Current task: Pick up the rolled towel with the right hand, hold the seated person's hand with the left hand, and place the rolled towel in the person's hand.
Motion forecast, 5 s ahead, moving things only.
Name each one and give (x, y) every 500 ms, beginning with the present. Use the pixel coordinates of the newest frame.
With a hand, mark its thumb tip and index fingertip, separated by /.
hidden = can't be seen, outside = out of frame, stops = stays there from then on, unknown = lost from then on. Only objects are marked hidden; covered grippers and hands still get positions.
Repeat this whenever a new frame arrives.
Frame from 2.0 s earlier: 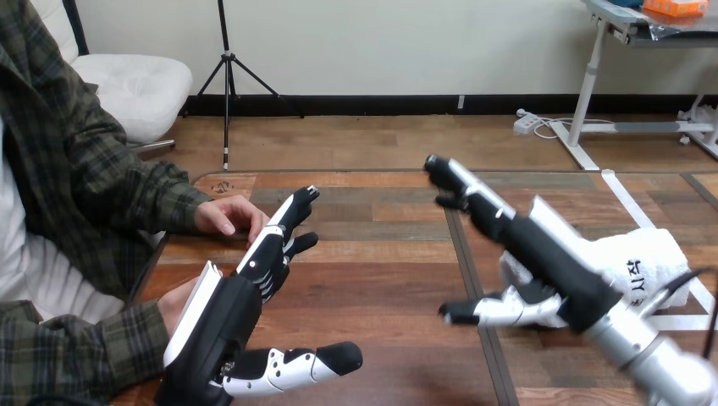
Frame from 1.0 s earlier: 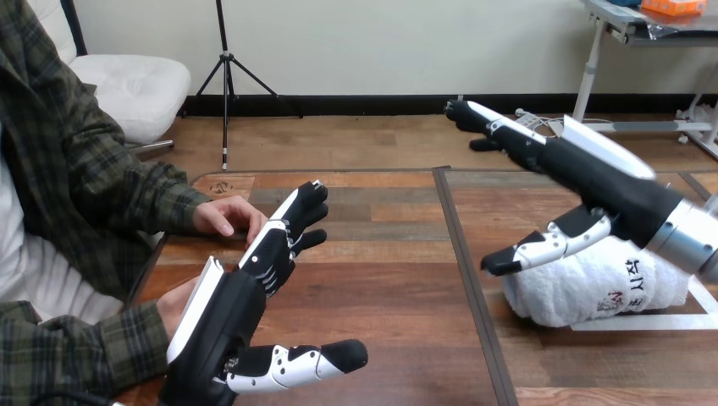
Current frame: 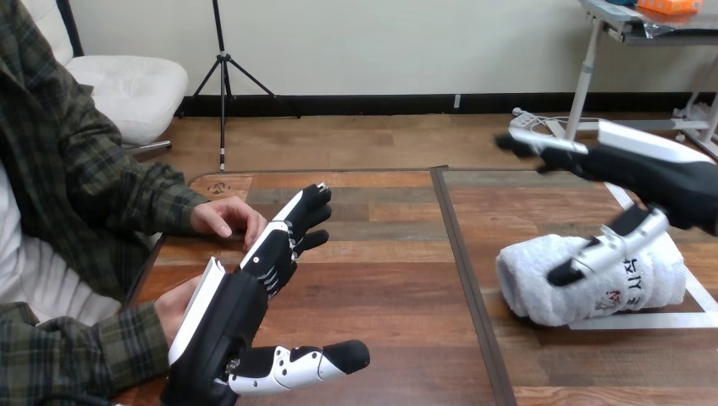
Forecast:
rolled white towel: (593, 278) (593, 278) (592, 278) (589, 276) (583, 269) (577, 264) (571, 262) (563, 262) (547, 270) (541, 277) (536, 293)
left robot hand: (367, 353)/(325, 187) (367, 361)/(326, 195) (369, 366)/(329, 203) (373, 367)/(334, 208) (381, 369)/(345, 204) (381, 376)/(347, 206) (380, 381)/(345, 210) (384, 384)/(349, 206) (367, 384)/(338, 207) (360, 378)/(337, 202) (363, 378)/(343, 201)
right robot hand: (550, 277)/(497, 139) (597, 310)/(536, 183) (622, 330)/(559, 210) (610, 334)/(559, 227) (570, 310)/(550, 220) (535, 293)/(537, 214) (520, 293)/(527, 212) (509, 295)/(517, 214) (495, 297)/(498, 219) (491, 305)/(488, 220) (487, 329)/(472, 249)

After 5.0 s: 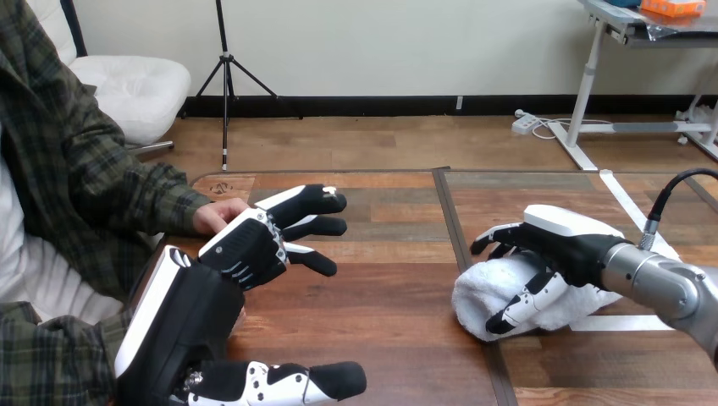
rolled white towel: (536, 293) (541, 302) (545, 311) (536, 320) (525, 312) (515, 287) (505, 262) (508, 241) (513, 218) (508, 207) (505, 216)
left robot hand: (363, 378)/(343, 201) (365, 379)/(348, 206) (367, 379)/(352, 211) (367, 379)/(352, 209) (367, 379)/(351, 206) (374, 385)/(357, 214) (380, 391)/(363, 221) (370, 397)/(352, 232) (349, 404)/(330, 244) (318, 390)/(293, 223) (265, 368)/(236, 193)
right robot hand: (487, 329)/(472, 249) (482, 332)/(475, 261) (478, 335)/(478, 273) (470, 344)/(469, 280) (458, 329)/(459, 269) (460, 295)/(459, 238) (462, 261)/(460, 206) (475, 235)/(473, 179) (490, 207)/(490, 149) (488, 197)/(489, 137) (486, 205)/(487, 146)

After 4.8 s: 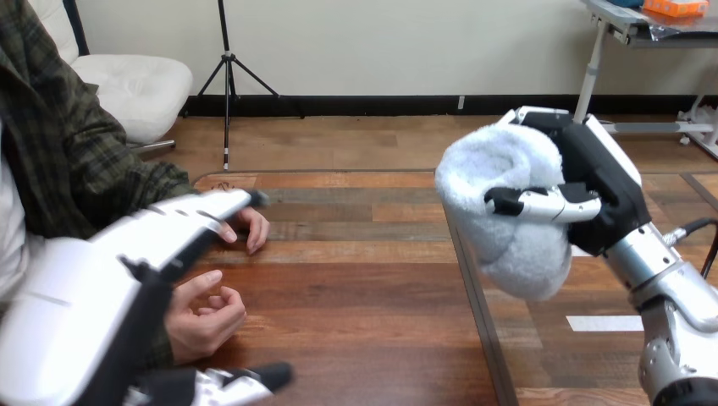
rolled white towel: (506, 210) (504, 225) (503, 224) (503, 222) (507, 220) (520, 213) (542, 200) (555, 202) (571, 204) (585, 207) (594, 209)
left robot hand: (289, 373)/(265, 197) (228, 360)/(193, 186) (195, 368)/(157, 201) (160, 380)/(141, 231) (140, 394)/(133, 262) (138, 404)/(135, 287) (137, 403)/(139, 295) (145, 399)/(146, 297) (148, 388)/(148, 287) (153, 376)/(151, 278) (161, 364)/(157, 273)
right robot hand: (487, 200)/(488, 139) (485, 213)/(486, 156) (484, 212)/(486, 155) (488, 215)/(486, 151) (495, 222)/(488, 149) (511, 224)/(496, 142) (535, 218)/(511, 129) (551, 224)/(521, 128) (572, 231)/(534, 129) (592, 238)/(547, 130) (608, 243)/(559, 131)
person's right hand: (220, 275)/(223, 289) (219, 275)/(222, 289) (219, 274)/(222, 289) (219, 274)/(223, 289) (220, 274)/(223, 289) (220, 273)/(223, 288) (221, 273)/(223, 288) (224, 275)/(226, 289) (227, 270)/(229, 284) (229, 262)/(231, 276) (226, 246)/(227, 258)

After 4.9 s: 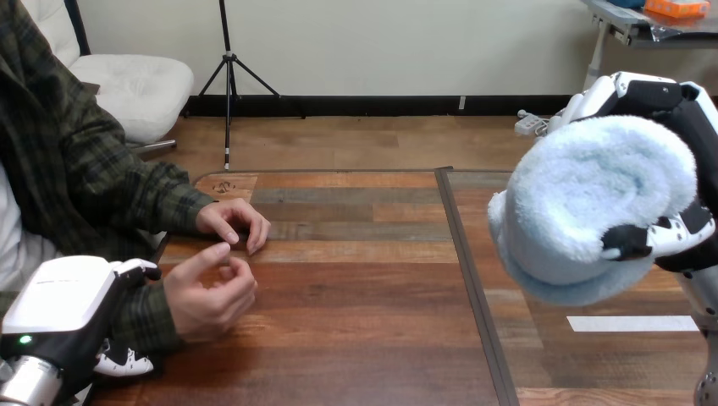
rolled white towel: (592, 209) (601, 209) (610, 210) (615, 211) (616, 212) (617, 213) (606, 212) (578, 210) (545, 199) (510, 186) (473, 182)
left robot hand: (160, 366)/(157, 275) (162, 360)/(156, 268) (163, 354)/(155, 262) (165, 347)/(155, 257) (168, 341)/(156, 254) (171, 335)/(157, 251) (176, 326)/(158, 245) (184, 313)/(161, 236) (202, 303)/(176, 228) (228, 296)/(199, 220) (257, 289)/(226, 211)
right robot hand: (604, 242)/(556, 131) (624, 244)/(568, 130) (645, 245)/(580, 129) (659, 246)/(588, 128) (663, 246)/(590, 128) (667, 247)/(593, 129) (648, 246)/(581, 129) (594, 243)/(547, 130) (549, 231)/(509, 123) (510, 214)/(472, 114) (469, 202)/(439, 113)
person's right hand: (228, 248)/(228, 261) (221, 238)/(222, 246) (215, 228)/(217, 231) (210, 221)/(213, 222) (206, 217)/(214, 221) (203, 213)/(214, 220) (200, 207)/(215, 215) (199, 196)/(218, 204) (217, 192)/(245, 201) (249, 189)/(289, 202) (280, 179)/(332, 203)

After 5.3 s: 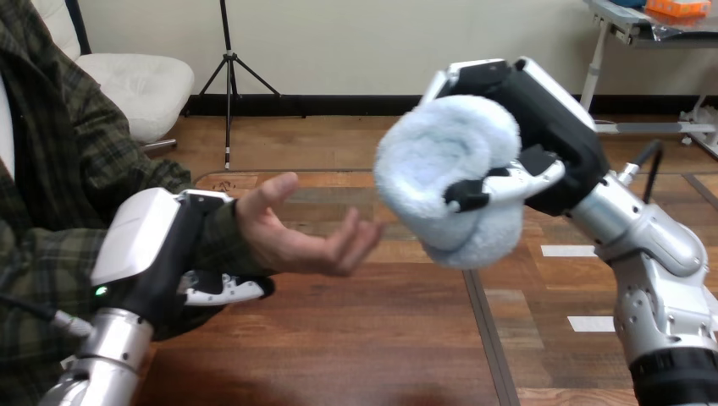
rolled white towel: (451, 182) (429, 177) (401, 183) (376, 195) (361, 206) (352, 214) (352, 216) (352, 218) (358, 218) (355, 219) (370, 203)
left robot hand: (273, 287)/(241, 207) (296, 286)/(265, 205) (321, 285)/(289, 200) (332, 286)/(300, 200) (335, 290)/(302, 204) (332, 295)/(302, 207) (332, 297)/(302, 209) (331, 298)/(301, 209) (333, 303)/(301, 212) stops
right robot hand: (445, 197)/(417, 113) (423, 194)/(396, 111) (396, 206)/(363, 123) (371, 223)/(338, 135) (355, 238)/(322, 147) (347, 248)/(313, 156) (348, 251)/(313, 158) (349, 252)/(313, 158) (359, 243)/(317, 159) (376, 243)/(300, 155) (394, 199)/(300, 80)
person's right hand: (295, 178)/(355, 211) (319, 176)/(397, 244) (322, 164)/(433, 249) (314, 179)/(416, 239) (302, 191)/(400, 247) (296, 200)/(393, 253) (296, 202)/(394, 257) (296, 202)/(394, 258) (301, 200)/(397, 253) (298, 200)/(401, 261) (310, 187)/(422, 241)

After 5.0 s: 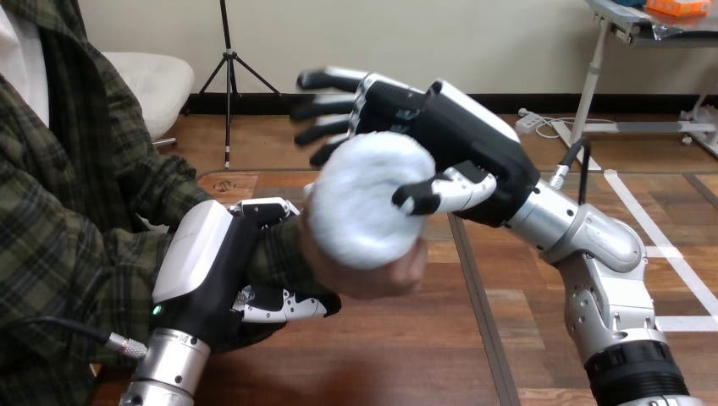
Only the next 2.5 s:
rolled white towel: (370, 203) (370, 195) (371, 214) (369, 233) (380, 263) (391, 292)
left robot hand: (339, 304)/(298, 213) (338, 308)/(296, 221) (335, 315)/(303, 233) (330, 320)/(309, 242) (338, 322)/(309, 227) (346, 324)/(309, 212)
right robot hand: (394, 199)/(300, 80) (416, 178)/(322, 48) (444, 173)/(349, 47) (458, 186)/(365, 64) (489, 200)/(397, 86) (520, 214)/(430, 109)
person's left hand: outside outside (227, 240)/(252, 241) (188, 251)/(224, 247) (155, 256)/(186, 261) (121, 261)/(148, 276)
person's right hand: (310, 187)/(422, 241) (344, 193)/(436, 243) (385, 227)/(432, 260) (409, 255)/(421, 280) (405, 294)/(417, 306) (400, 333)/(414, 332)

